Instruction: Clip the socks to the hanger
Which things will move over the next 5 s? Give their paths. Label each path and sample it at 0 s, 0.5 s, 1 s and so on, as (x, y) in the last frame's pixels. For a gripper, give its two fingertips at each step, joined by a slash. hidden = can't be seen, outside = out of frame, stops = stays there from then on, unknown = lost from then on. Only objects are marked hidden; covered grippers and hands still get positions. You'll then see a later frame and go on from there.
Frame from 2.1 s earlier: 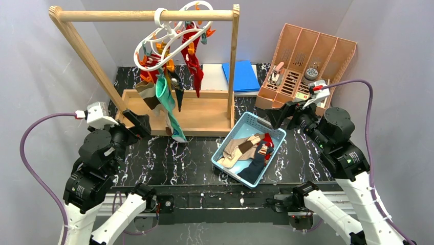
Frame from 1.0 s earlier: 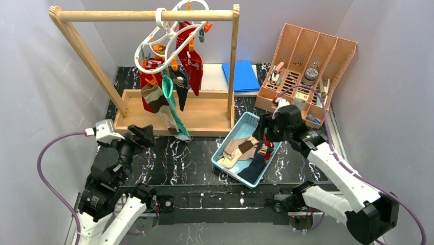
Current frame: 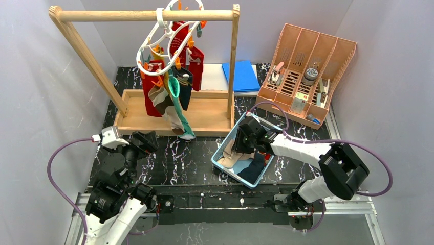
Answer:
brown and beige striped sock: (240, 150) (239, 146) (238, 132) (243, 142) (243, 142) (244, 142) (245, 139) (248, 130) (240, 129) (230, 122) (219, 125)
robot's left gripper: (133, 138)/(153, 130) (133, 138)/(153, 130) (135, 138)/(155, 130) (136, 137)/(156, 130) (138, 136)/(158, 130) (138, 136)/(158, 129) (136, 136)/(156, 130) (139, 122)/(159, 121) (183, 105)/(192, 117) (202, 105)/(205, 114) (202, 108)/(203, 119)
robot's right gripper: (232, 149)/(237, 150) (236, 140)/(236, 140) (243, 142)/(245, 142) (245, 137)/(259, 137) (246, 124)/(255, 124) (243, 127)/(249, 128) (248, 120)/(248, 120) (250, 121)/(250, 121) (240, 114)/(240, 114) (229, 112)/(229, 112) (217, 116)/(217, 116)

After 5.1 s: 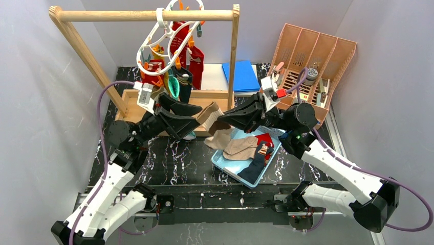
brown and beige striped sock: (216, 126) (218, 126) (216, 127) (211, 134) (202, 149) (197, 153) stops
robot's left gripper: (202, 108)/(203, 119) (200, 112)/(201, 125) (204, 110)/(204, 119) (204, 118)/(204, 119) (198, 138)/(198, 140) (196, 141)/(196, 143) stops
robot's right gripper: (217, 116)/(217, 116) (221, 115)/(221, 115) (218, 117)/(218, 117) (214, 127)/(215, 118) (226, 117)/(230, 102) (210, 133)/(214, 123) (195, 142)/(199, 133) (197, 135)/(203, 124) (198, 138)/(203, 127) (198, 140)/(203, 129) (196, 137)/(202, 125)

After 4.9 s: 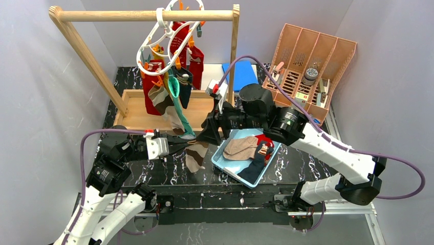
brown and beige striped sock: (197, 154) (197, 154) (196, 154) (196, 154) (197, 153) (196, 154) (196, 154) (194, 155) (194, 153) (196, 154) (209, 130)
robot's left gripper: (194, 142)/(194, 144) (194, 142)/(194, 144) (194, 142)/(194, 143) (194, 142)/(194, 143) (194, 142)/(194, 144) (194, 142)/(194, 144) (194, 142)/(194, 144) (193, 141)/(193, 143) (193, 140)/(193, 142) (185, 115)/(197, 141) (175, 118)/(188, 121)
robot's right gripper: (195, 138)/(200, 126) (195, 140)/(200, 128) (197, 142)/(201, 130) (198, 141)/(202, 128) (198, 134)/(202, 118) (193, 141)/(196, 124) (193, 140)/(197, 124) (199, 142)/(202, 132) (198, 141)/(198, 141) (201, 138)/(201, 138) (216, 116)/(216, 116)

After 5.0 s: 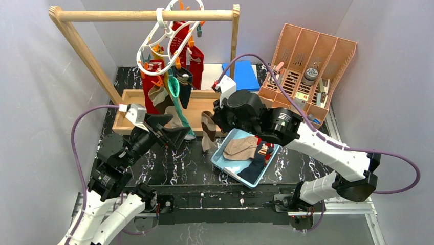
robot's left gripper: (173, 116)/(190, 126) (184, 117)/(195, 112) (184, 118)/(195, 112) (192, 123)/(206, 118) (192, 120)/(206, 114) (195, 118)/(205, 114) (201, 118)/(203, 117) (202, 118)/(203, 117) (198, 122)/(214, 117) (184, 112)/(201, 119) (205, 123)/(211, 137)

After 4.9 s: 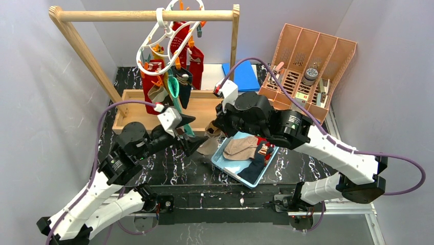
brown and beige striped sock: (211, 137) (210, 139) (207, 143) (202, 149) (190, 146) (180, 144) (170, 145) (162, 144) (159, 143) (158, 143) (163, 140)
robot's left gripper: (196, 119)/(208, 136) (206, 123)/(211, 135) (208, 128)/(209, 130) (198, 134)/(199, 135) (176, 133)/(178, 134) (170, 133)/(171, 134) (159, 135)/(160, 136) (148, 136)/(150, 137) (146, 135)/(147, 136) (145, 133)/(147, 134) (154, 128)/(155, 129)
robot's right gripper: (214, 123)/(214, 123) (211, 125)/(211, 125) (209, 126)/(209, 126) (207, 118)/(222, 108) (199, 84)/(216, 77) (180, 55)/(195, 53) (177, 48)/(183, 51) (162, 55)/(165, 57) (152, 57)/(154, 59) (142, 72)/(151, 77) (176, 79)/(188, 81)

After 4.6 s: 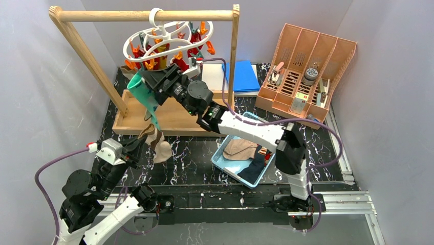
brown and beige striped sock: (157, 143) (165, 140) (172, 136) (176, 134) (171, 137) (164, 139) (169, 137) (196, 134) (184, 126) (170, 118) (159, 115)
robot's left gripper: (145, 133)/(147, 134) (154, 128)/(155, 129) (161, 124)/(162, 125) (168, 122)/(169, 123) (166, 122)/(168, 123) (159, 126)/(160, 127) (148, 128)/(149, 129) (170, 119)/(171, 120) (199, 115)/(200, 116) (173, 102)/(175, 103) (155, 99)/(157, 99)
robot's right gripper: (142, 72)/(150, 77) (175, 80)/(187, 81) (201, 44)/(214, 49) (193, 38)/(204, 43) (187, 25)/(195, 31) (186, 40)/(194, 47) (181, 69)/(191, 73) (231, 74)/(247, 73) (239, 74)/(254, 75) (209, 55)/(218, 54) (177, 50)/(189, 53)

